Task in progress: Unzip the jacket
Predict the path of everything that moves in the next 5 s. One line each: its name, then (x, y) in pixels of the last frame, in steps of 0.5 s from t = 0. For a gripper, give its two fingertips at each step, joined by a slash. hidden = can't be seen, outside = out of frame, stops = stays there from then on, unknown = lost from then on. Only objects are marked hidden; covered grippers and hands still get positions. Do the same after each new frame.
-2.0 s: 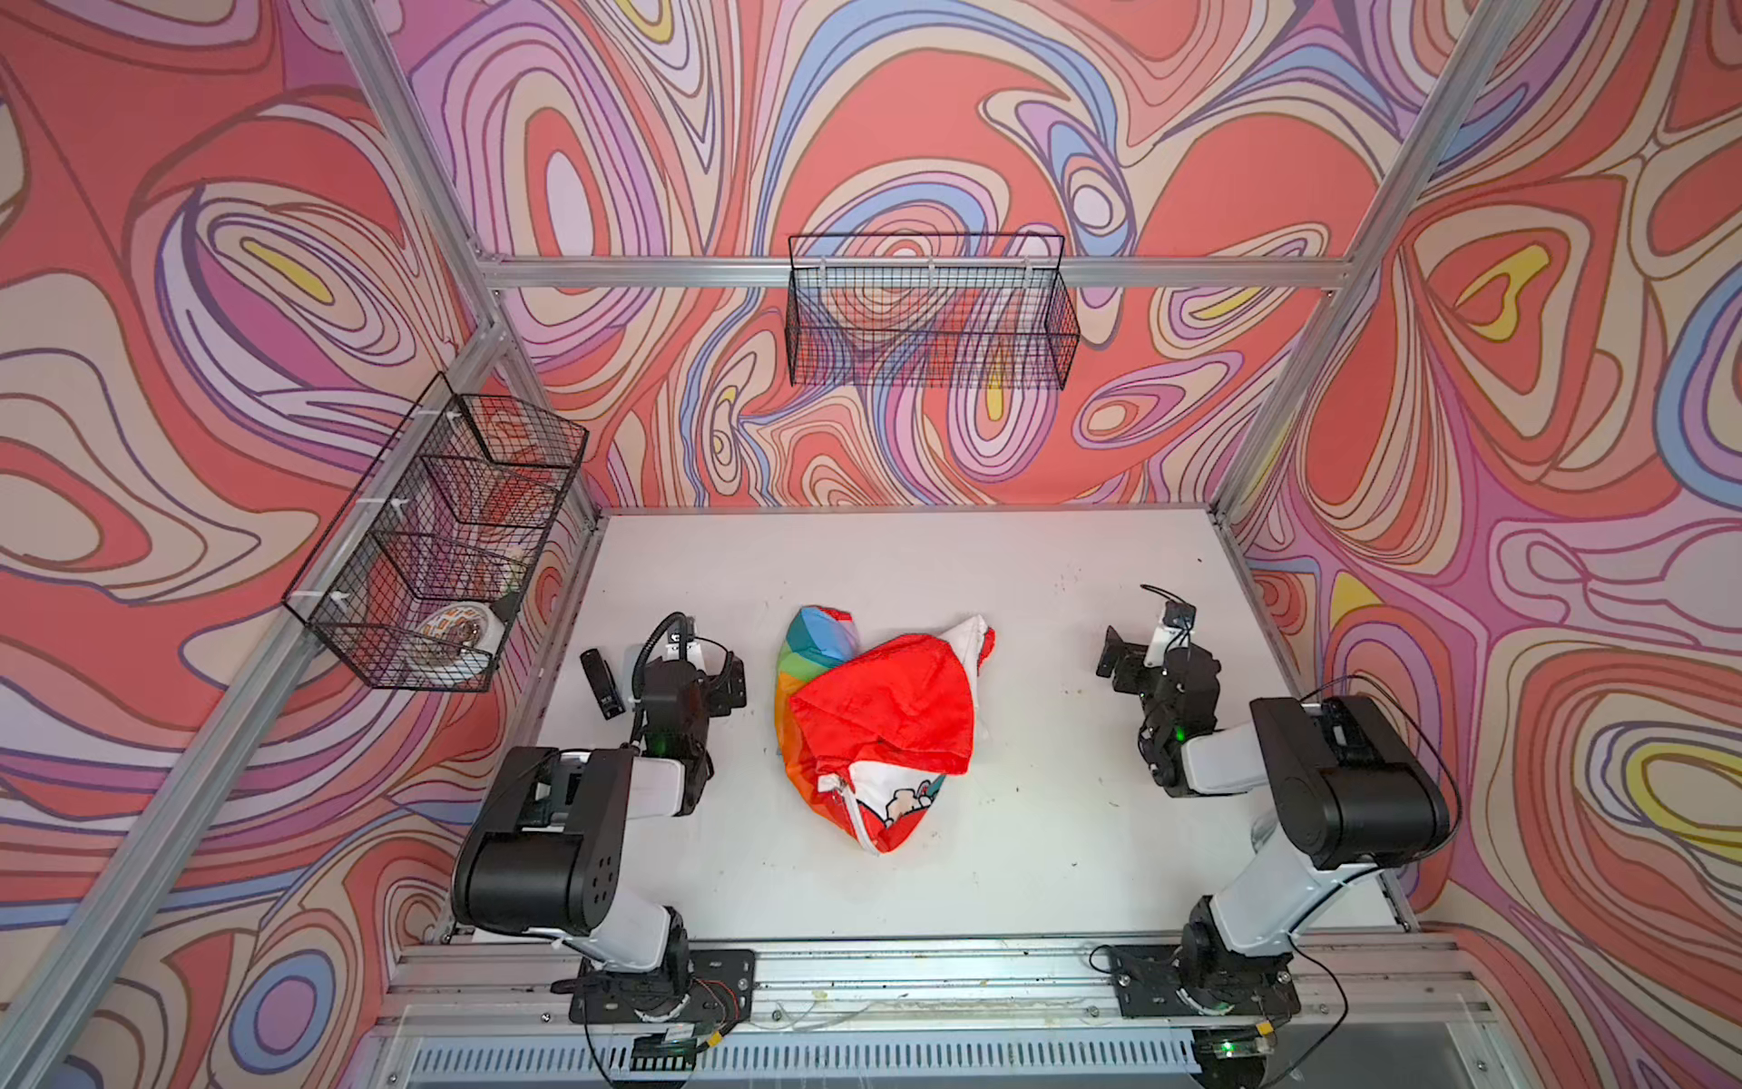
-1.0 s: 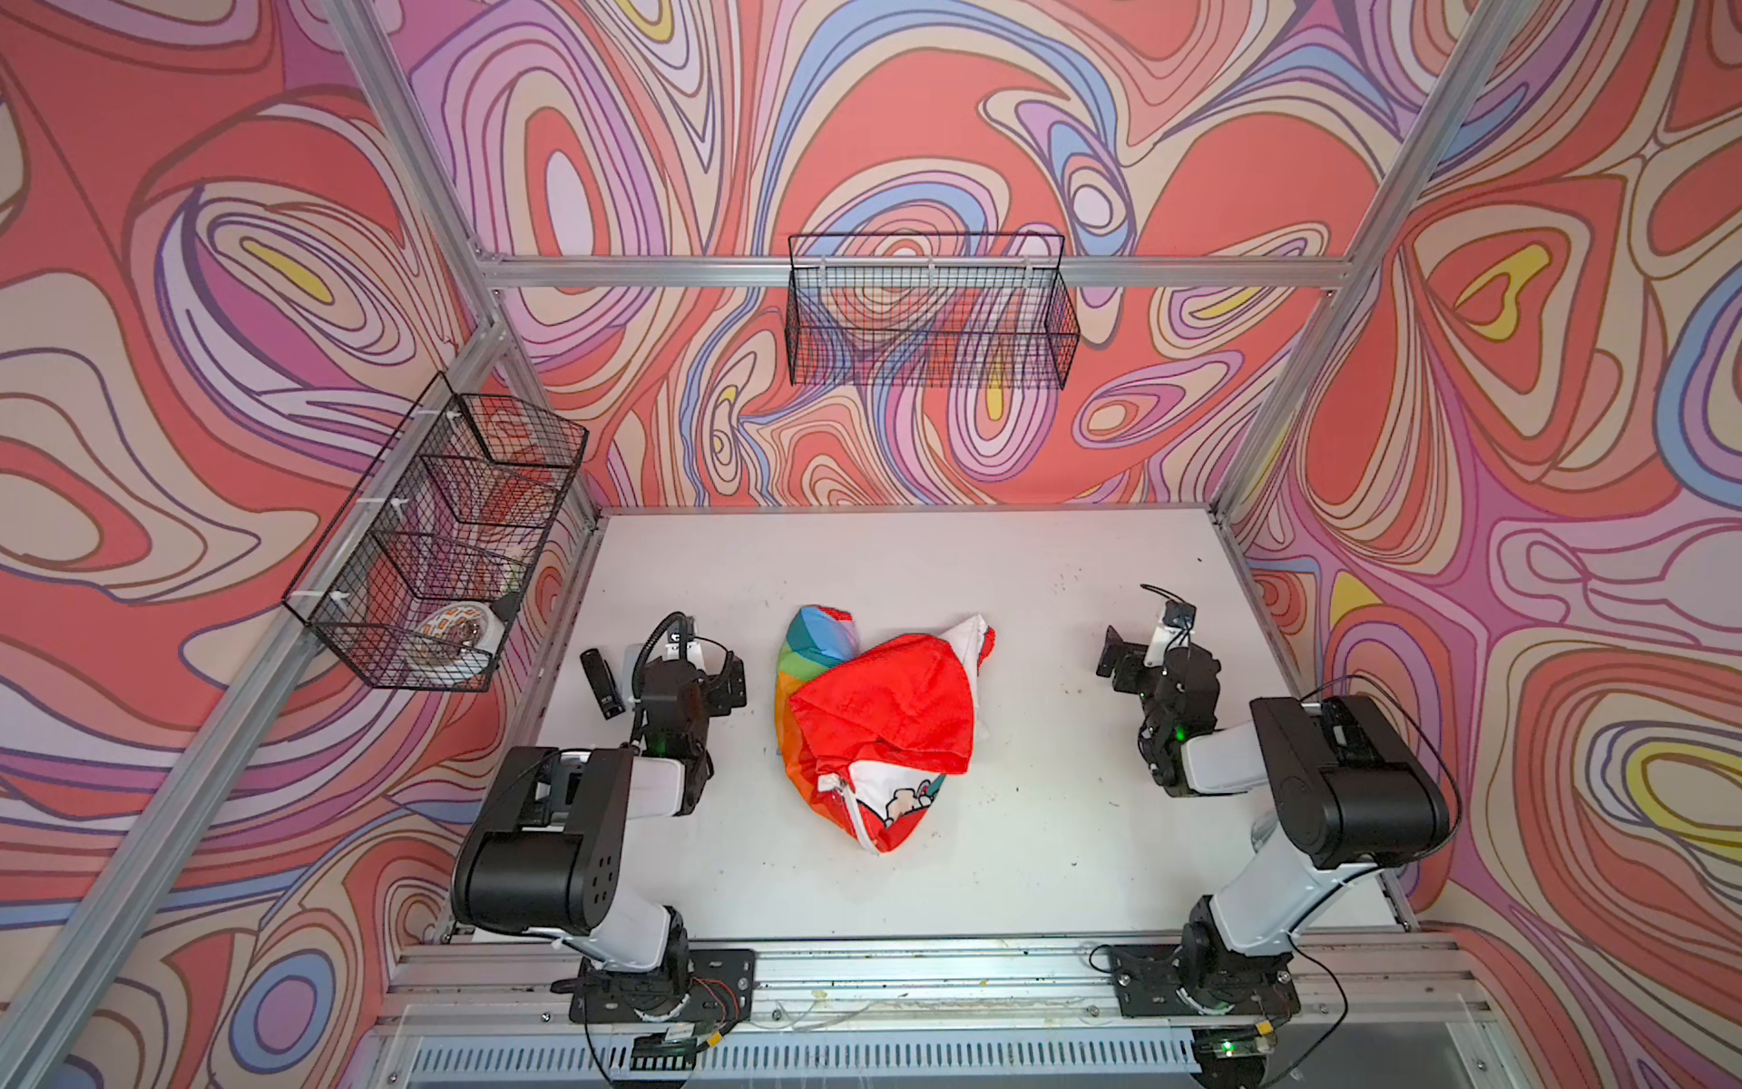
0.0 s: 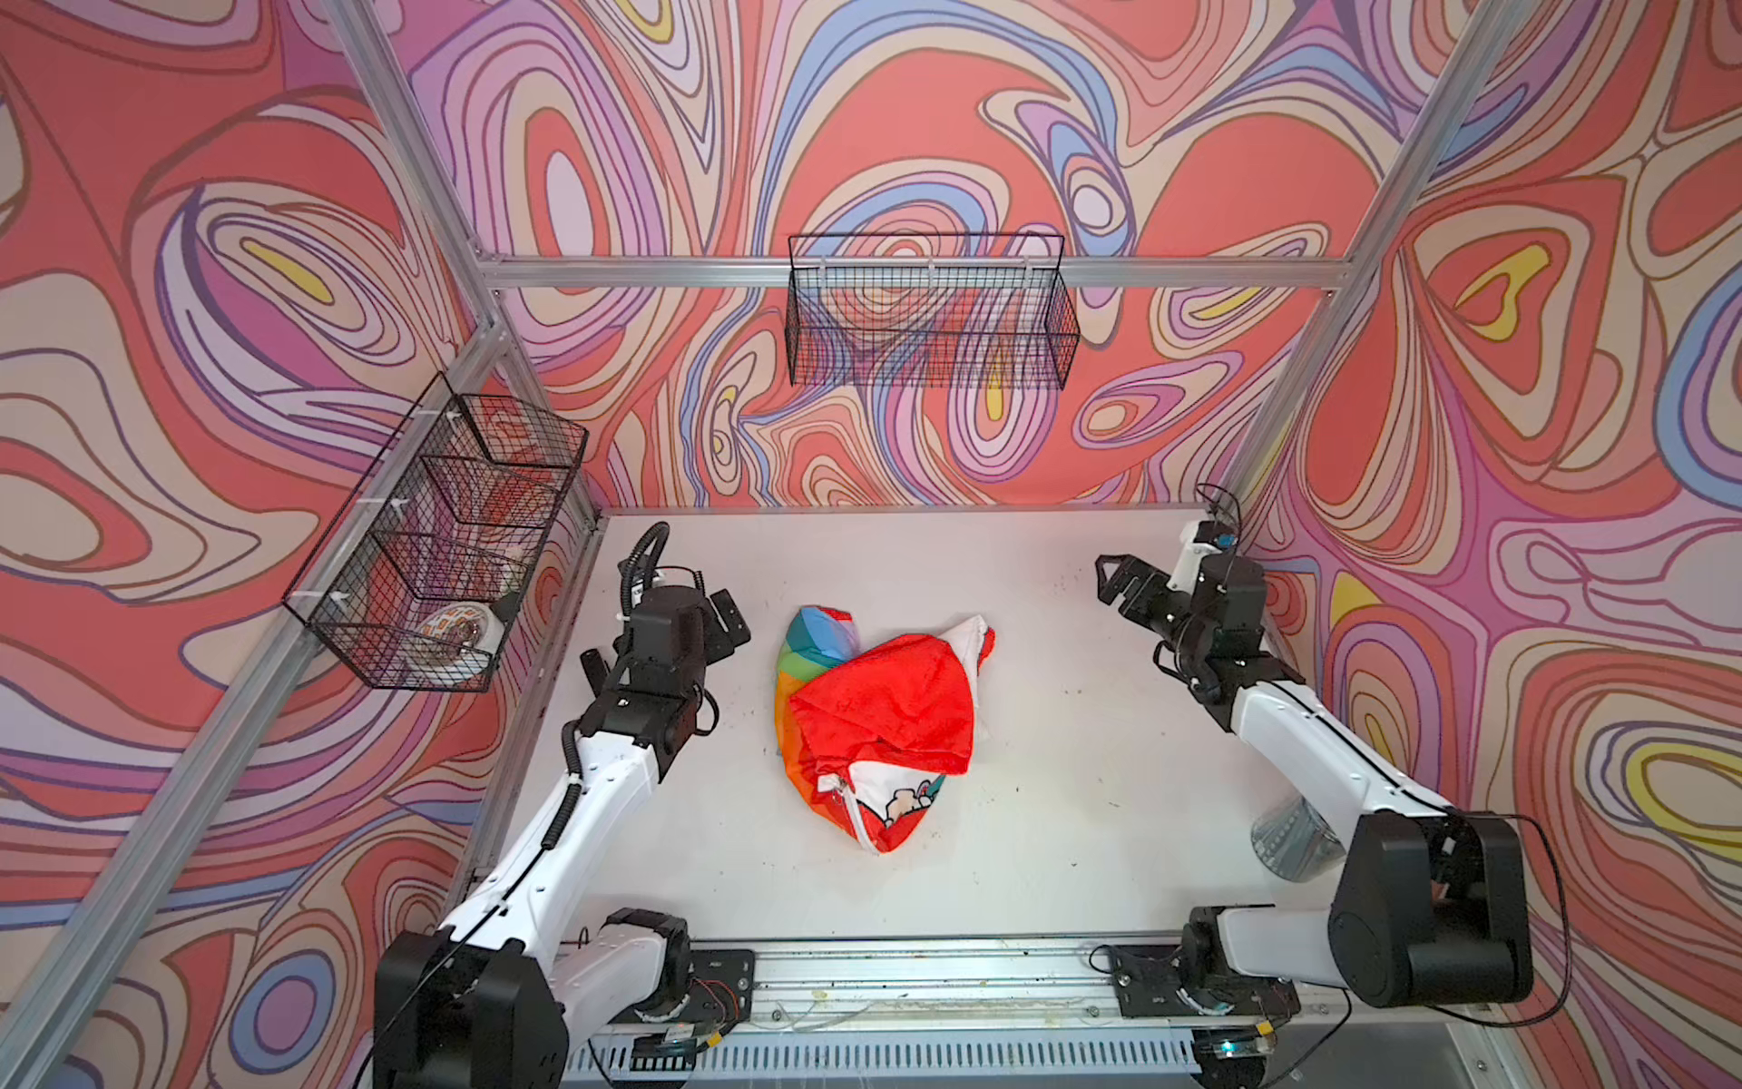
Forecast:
rainbow and white jacket with red hood: (879, 724) (879, 724) (879, 724) (879, 724) (879, 724) (893, 712) (944, 690) (955, 686) (966, 649) (980, 598) (975, 624)
robot's left gripper: (658, 627)/(723, 598) (782, 639)/(848, 633) (748, 697)/(805, 681) (778, 721)/(831, 698) (777, 720)/(830, 698) (743, 685)/(803, 661) (770, 637)/(818, 619) (801, 645)/(839, 628) (834, 654)/(842, 649) (772, 547)/(772, 547) (691, 550)/(691, 550)
robot's right gripper: (1099, 559)/(1149, 584) (966, 597)/(1009, 601) (905, 673)/(945, 651) (901, 661)/(939, 634) (904, 671)/(927, 653) (979, 602)/(980, 601) (1111, 591)/(1113, 592) (1099, 602)/(1101, 603) (1092, 603)/(1093, 604) (1158, 493)/(1160, 493) (1242, 449)/(1244, 449)

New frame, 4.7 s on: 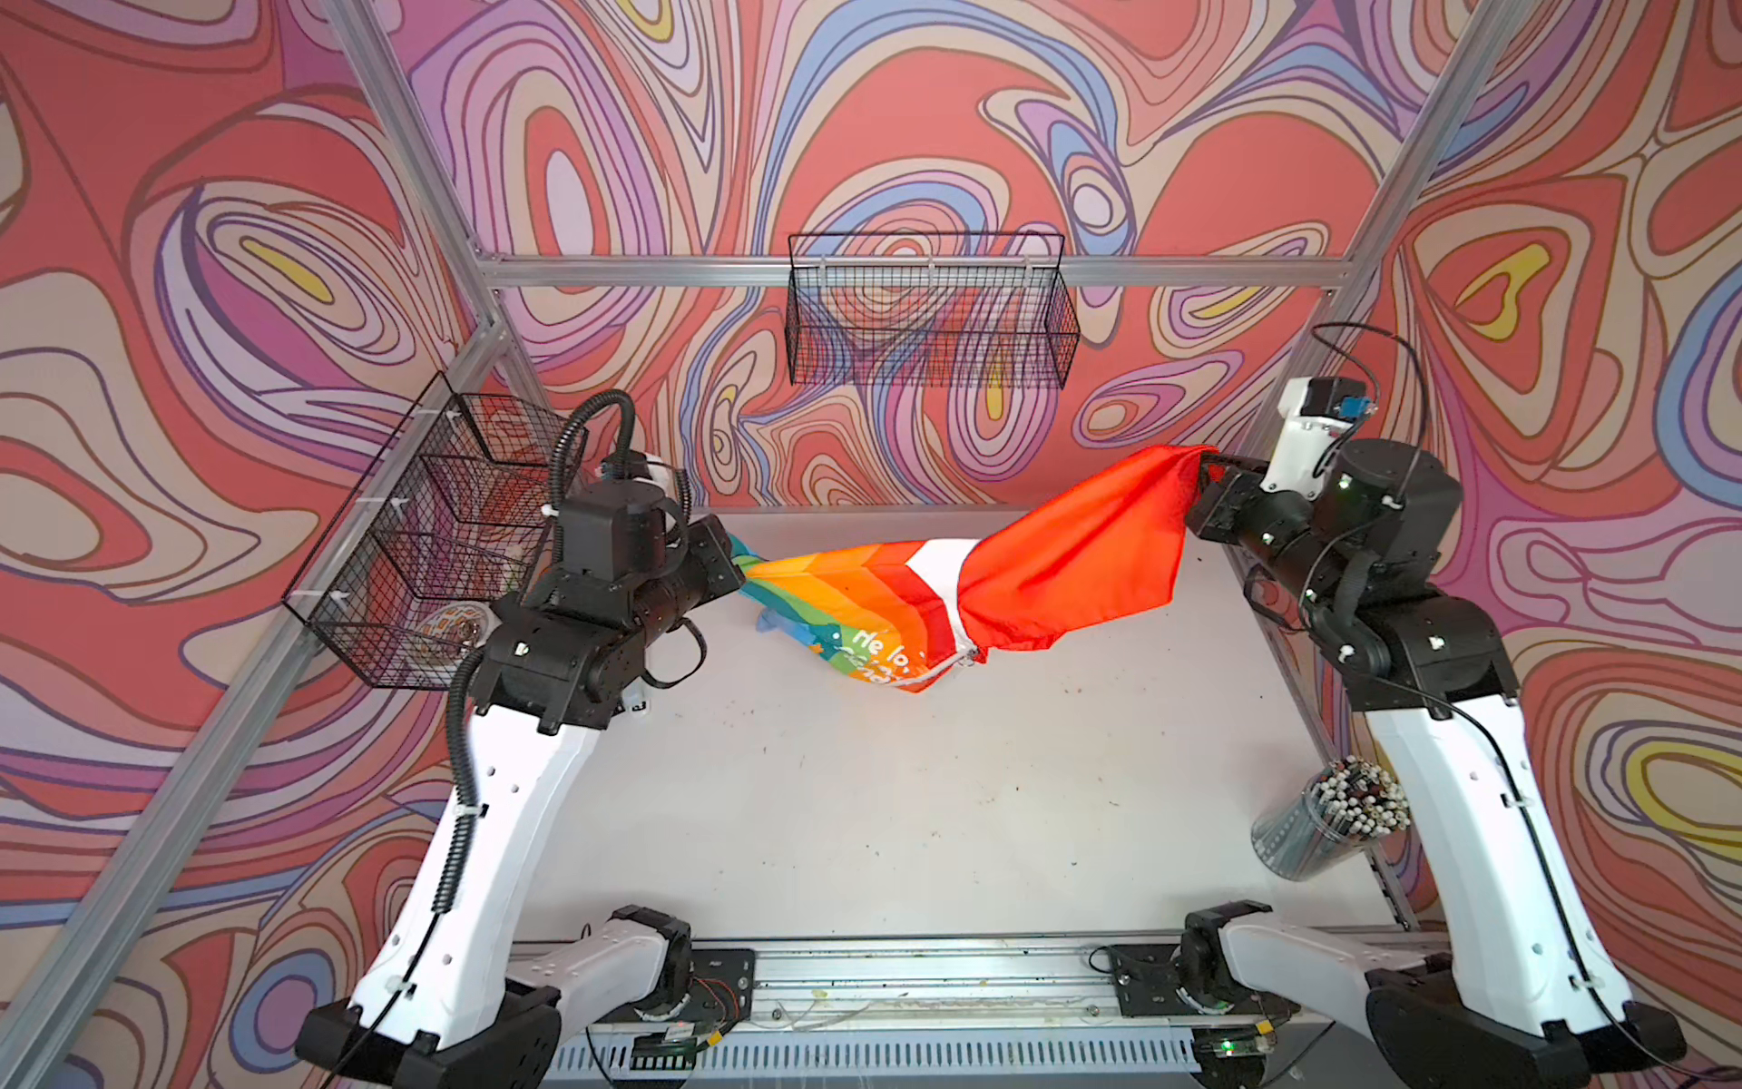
rainbow and white jacket with red hood: (985, 577) (968, 655) (957, 711) (951, 741) (942, 730) (937, 725) stops
robot's left gripper: (726, 541)/(726, 541) (692, 542)/(692, 542) (903, 631)/(903, 631) (913, 636)/(913, 636) (864, 595)/(867, 594) (786, 579)/(831, 570) (774, 589)/(804, 582) (770, 600)/(798, 596) (772, 613)/(798, 610) (781, 620)/(802, 618) (788, 627)/(788, 627)
robot's right gripper: (1201, 457)/(1202, 458) (1251, 447)/(1253, 447) (1091, 598)/(1092, 599) (1109, 586)/(1111, 587) (1097, 576)/(1098, 576) (1088, 579)/(1090, 579) (1052, 593)/(1053, 593) (1029, 597)/(1031, 597) (1025, 602)/(1026, 602) (1025, 602)/(1026, 603) (1049, 600)/(1050, 600)

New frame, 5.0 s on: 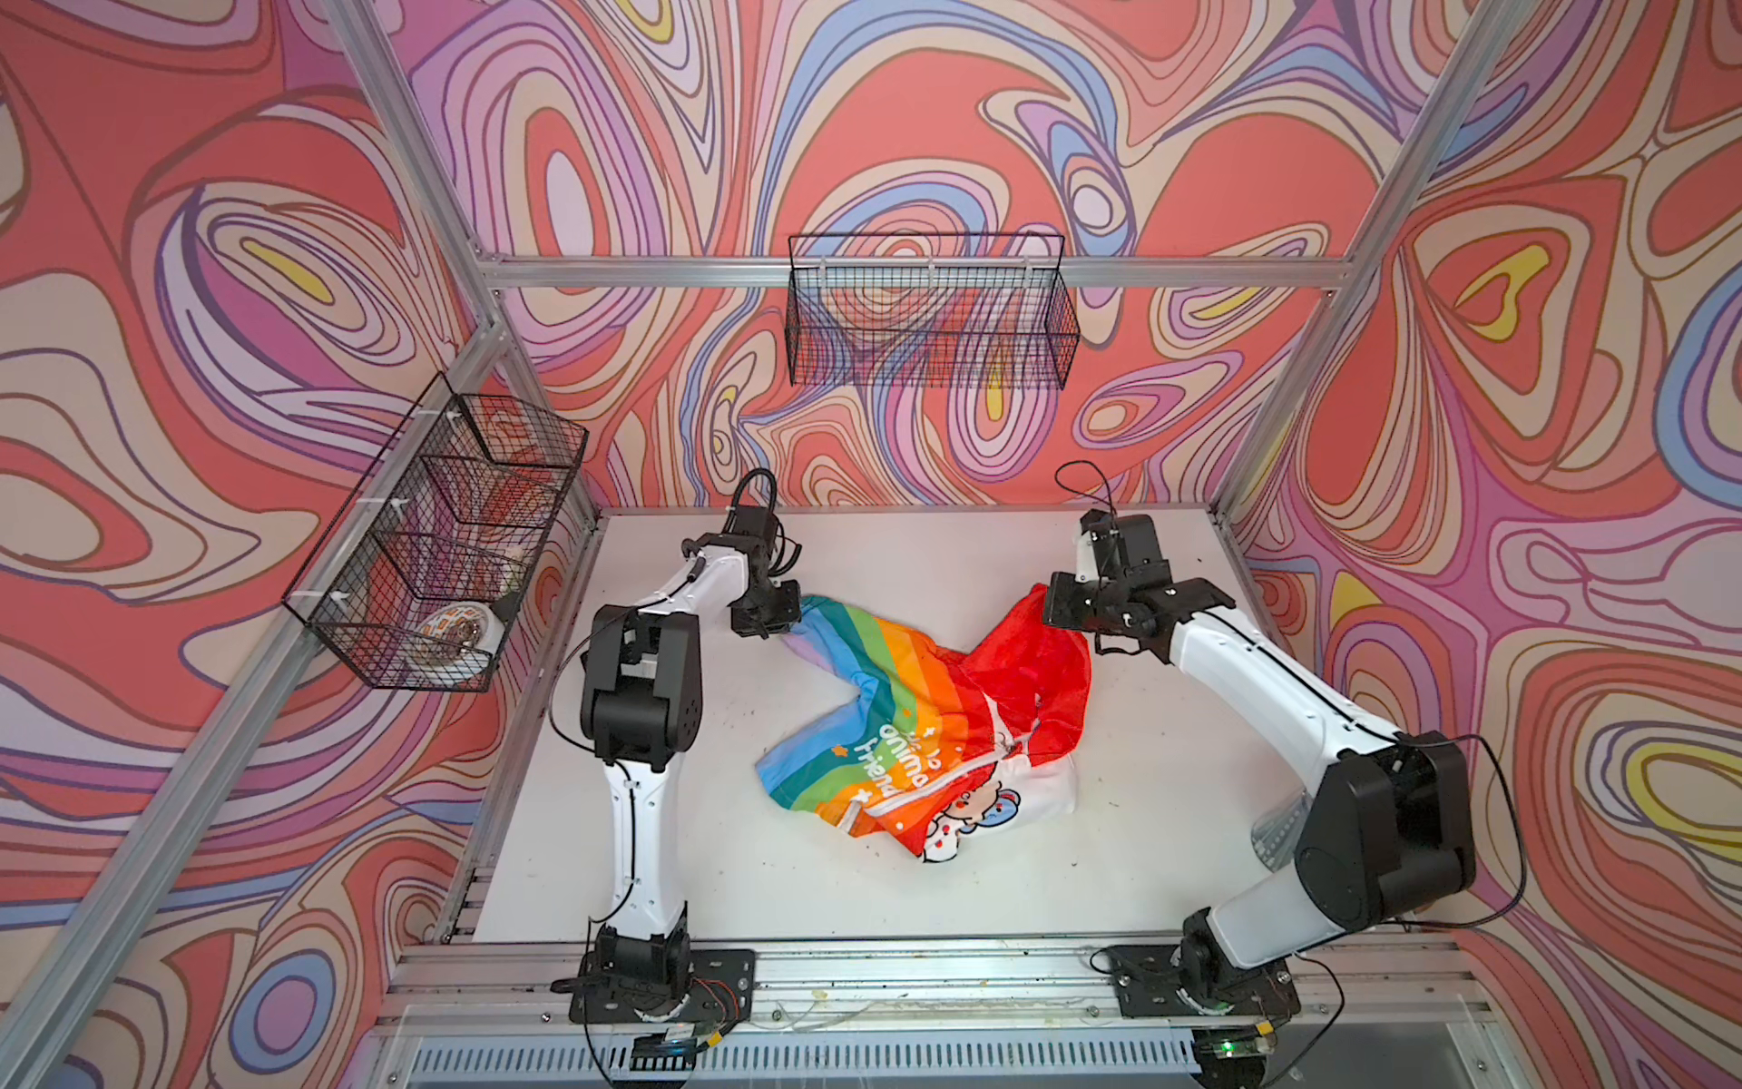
rainbow and white jacket with red hood: (931, 721) (926, 645) (921, 568) (950, 589) (951, 667) (936, 707) stops
robot's left gripper: (788, 627)/(788, 627) (736, 518)/(736, 518) (652, 487)/(653, 487) (441, 495)/(442, 494) (673, 496)/(674, 496) (699, 536)/(758, 528) (681, 555)/(737, 544) (693, 546)/(744, 532) (692, 540)/(741, 525) (677, 527)/(722, 505) (755, 578)/(803, 568)
robot's right gripper: (1049, 600)/(1050, 600) (1109, 496)/(1110, 496) (1180, 427)/(1181, 427) (1502, 367)/(1505, 367) (1144, 440)/(1146, 440) (1030, 513)/(1076, 523) (1034, 596)/(1062, 603) (864, 628)/(869, 629) (849, 638)/(852, 638) (844, 638)/(849, 639) (915, 626)/(933, 628)

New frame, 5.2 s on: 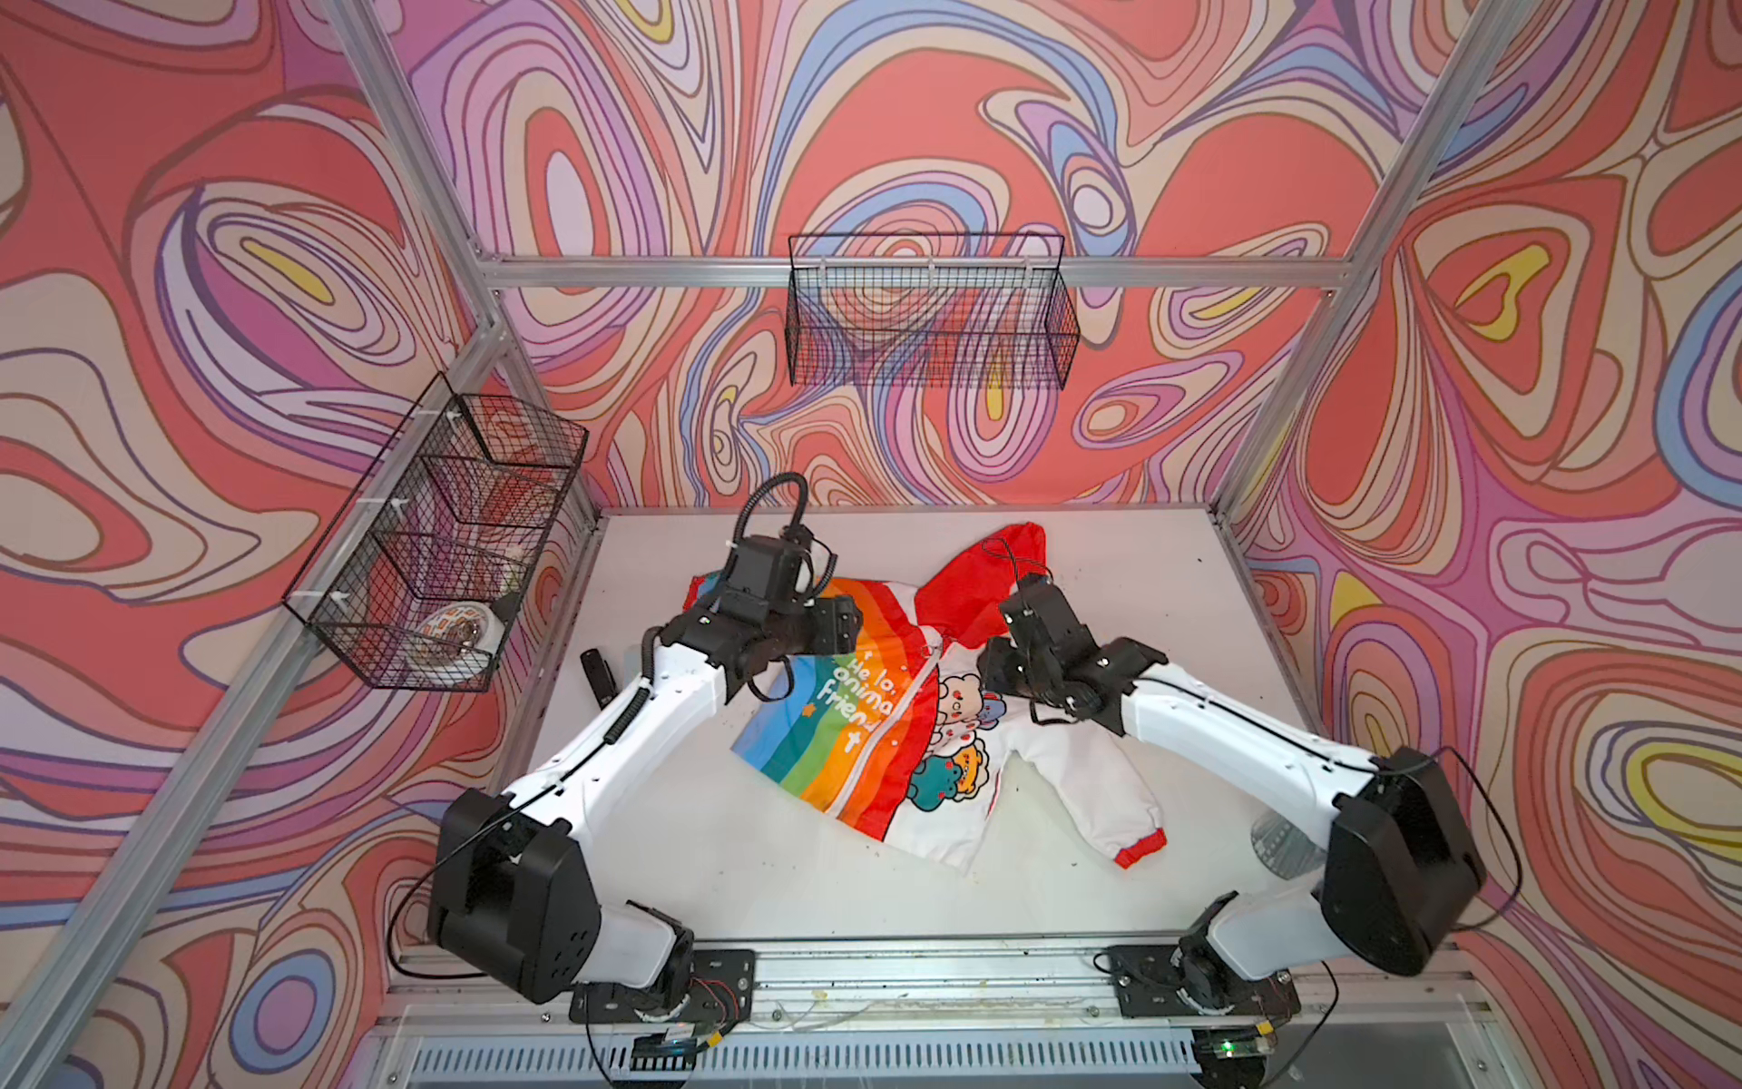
robot's left gripper: (812, 619)/(859, 618) (880, 621)/(919, 621) (878, 647)/(916, 644) (854, 656)/(894, 649) (836, 681)/(876, 672) (866, 626)/(912, 624) (922, 651)/(966, 657) (915, 661)/(959, 667) (903, 671)/(946, 677) stops
robot's right gripper: (978, 661)/(1001, 665) (1061, 768)/(1082, 775) (1047, 775)/(1066, 782) (1035, 753)/(1052, 759) (1048, 698)/(1059, 701) (1115, 655)/(1136, 663) (1130, 730)/(1156, 747) (1120, 735)/(1144, 752) (1133, 735)/(1137, 739) (1187, 675)/(1190, 677) (1212, 656)/(1215, 658)

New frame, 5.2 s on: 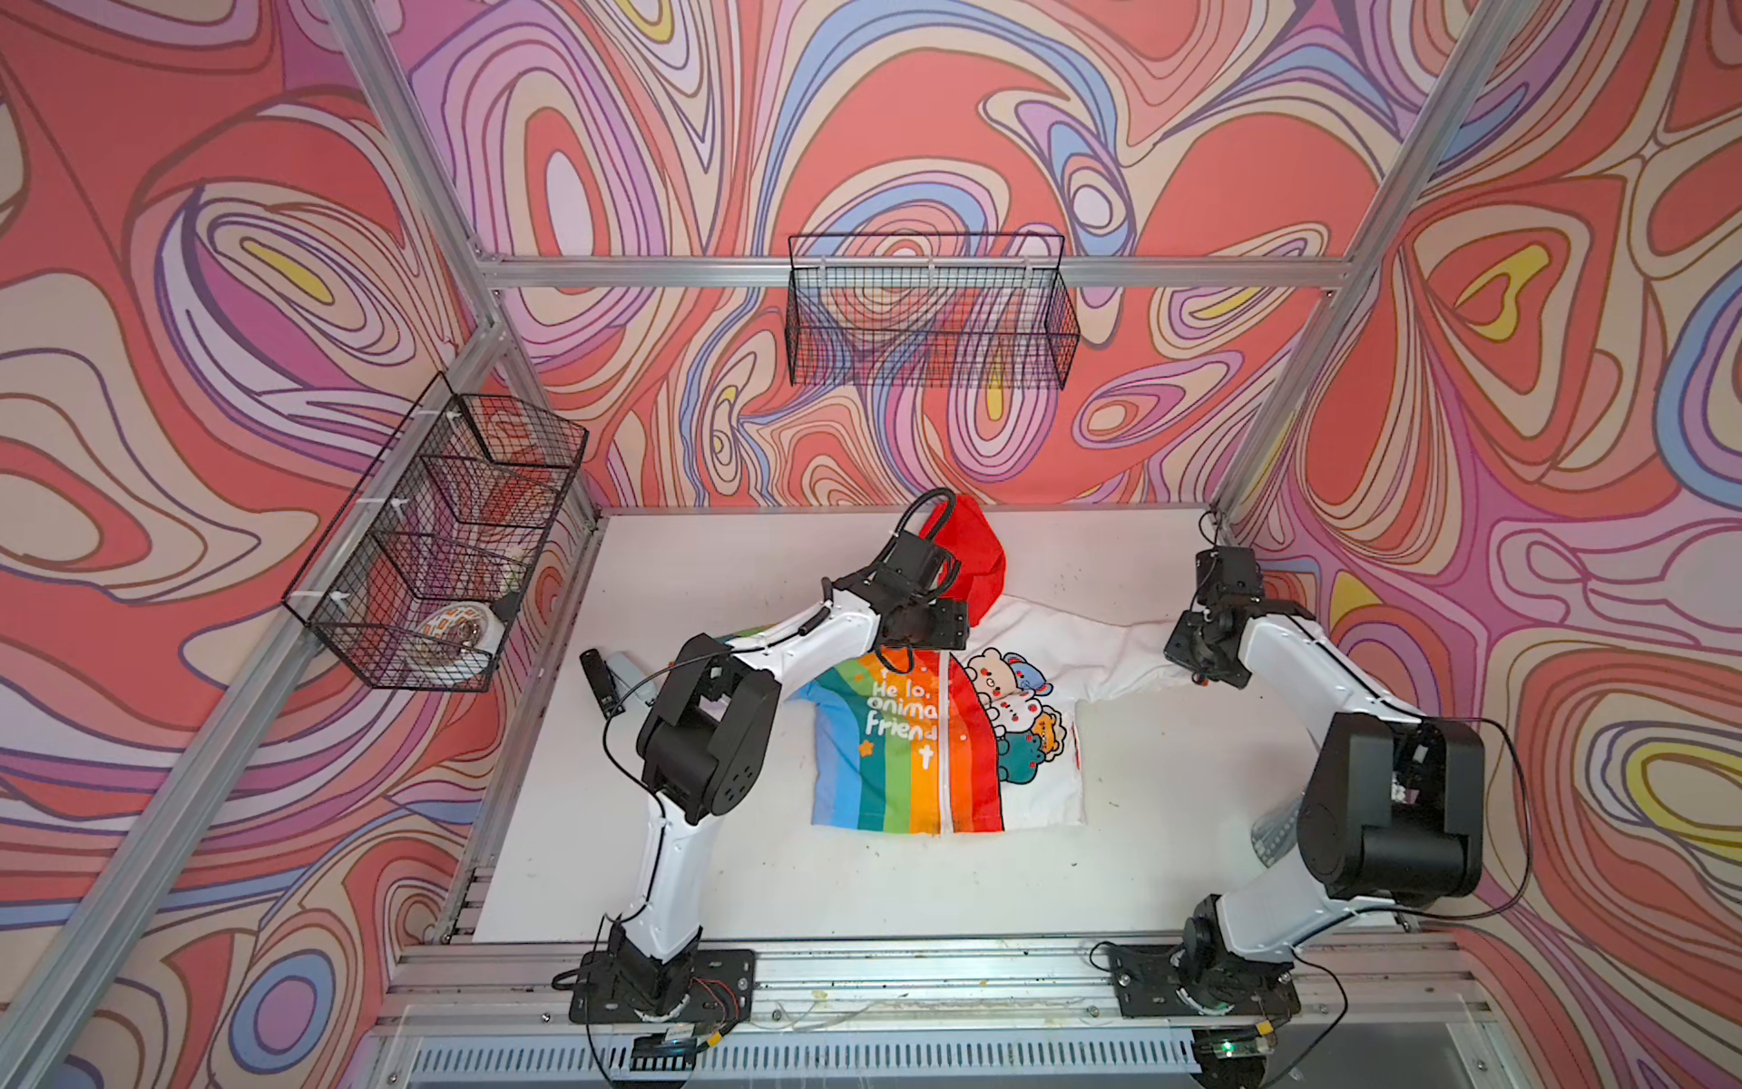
robot's left gripper: (925, 632)/(969, 632) (984, 602)/(998, 603) (985, 597)/(995, 597) (963, 610)/(974, 610) (957, 608)/(967, 608) (956, 607)/(979, 605) (954, 548)/(990, 547) (830, 610)/(856, 607) (742, 667)/(751, 664) (725, 688)/(729, 687) (719, 689)/(722, 688)
robot's right gripper: (1201, 660)/(1204, 661) (1191, 663)/(1194, 664) (1194, 668)/(1197, 670) (1219, 686)/(1222, 688) (1220, 688)/(1223, 690) (1215, 671)/(1252, 693) (1123, 610)/(1166, 633) (988, 642)/(1010, 647) (990, 679)/(999, 681) (940, 666)/(941, 666) (929, 661)/(930, 662)

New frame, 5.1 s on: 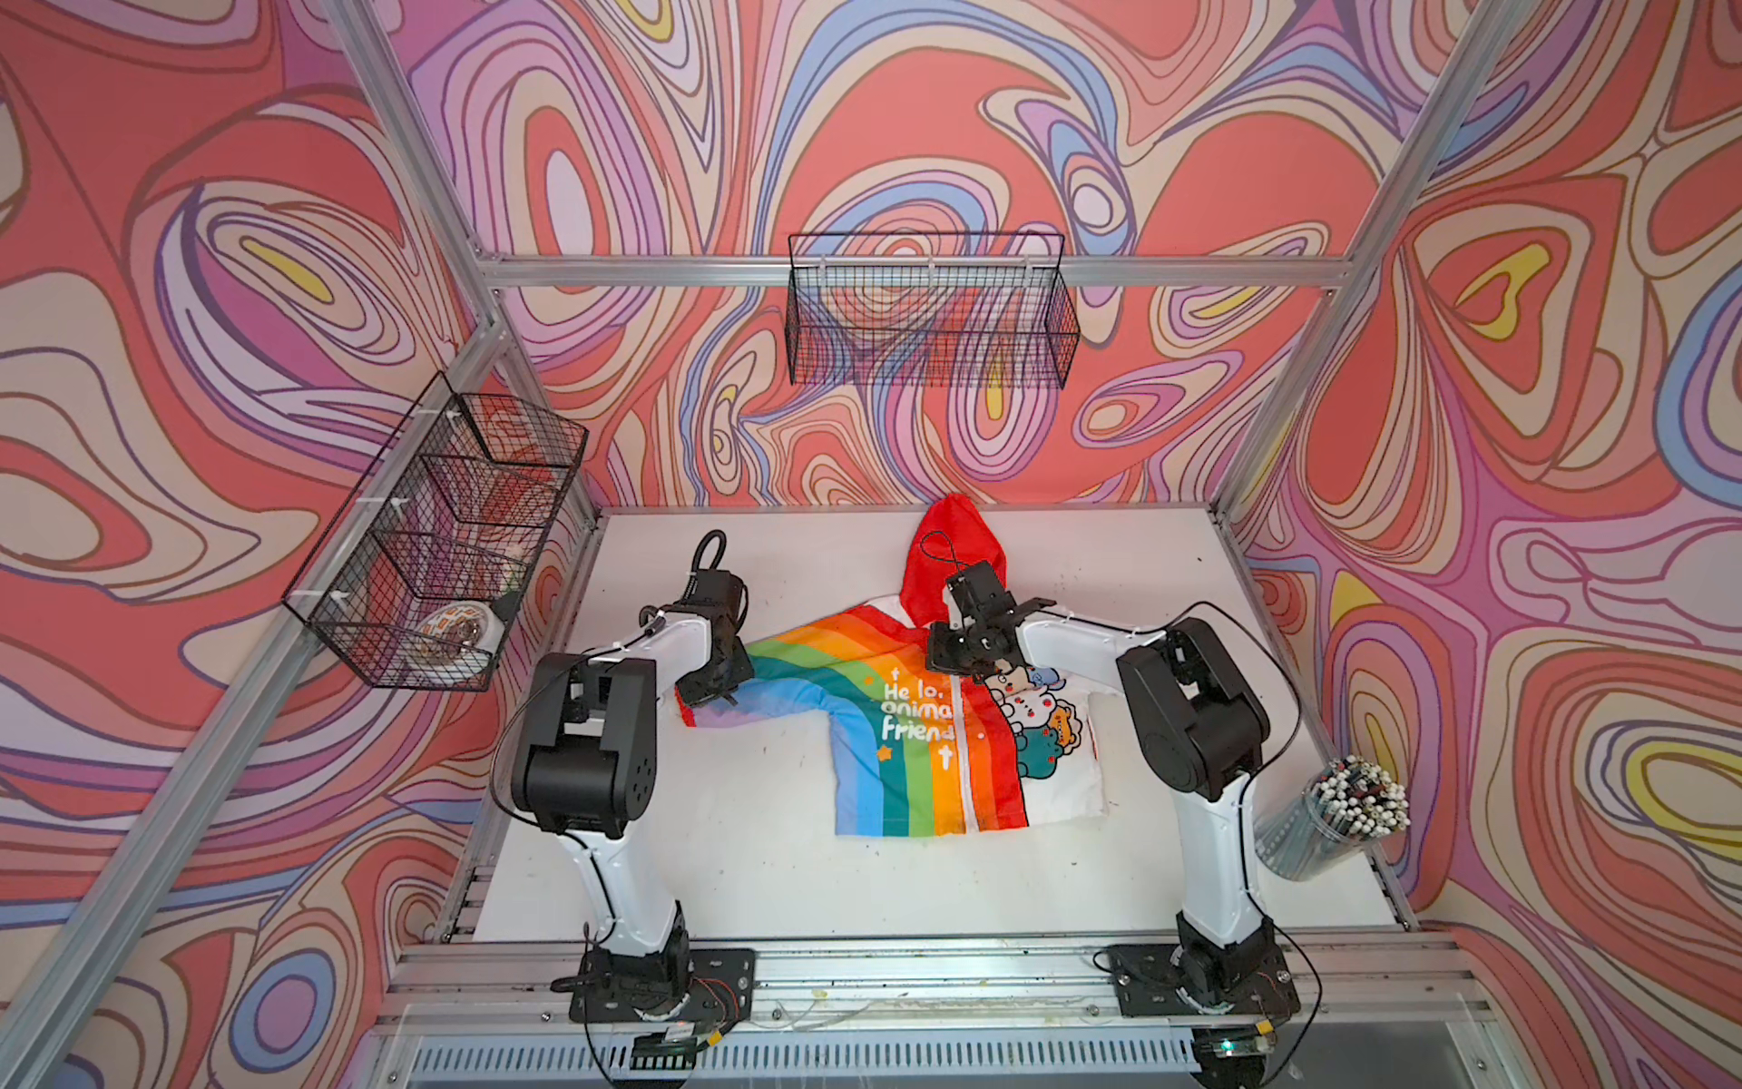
robot's left gripper: (715, 689)/(718, 688) (711, 690)/(713, 688) (709, 632)/(737, 620) (899, 609)/(915, 609) (920, 611)/(926, 611) (912, 626)/(915, 625) (901, 619)/(905, 618) stops
robot's right gripper: (932, 661)/(933, 661) (948, 671)/(949, 671) (1006, 678)/(1011, 679) (1062, 781)/(1063, 782) (1068, 792)/(1068, 793) (1073, 797)/(1074, 797) (1080, 805)/(1081, 805) (1097, 817)/(1098, 818) (1092, 799)/(1117, 806) (1090, 803)/(1099, 806) (1102, 812)/(1104, 812)

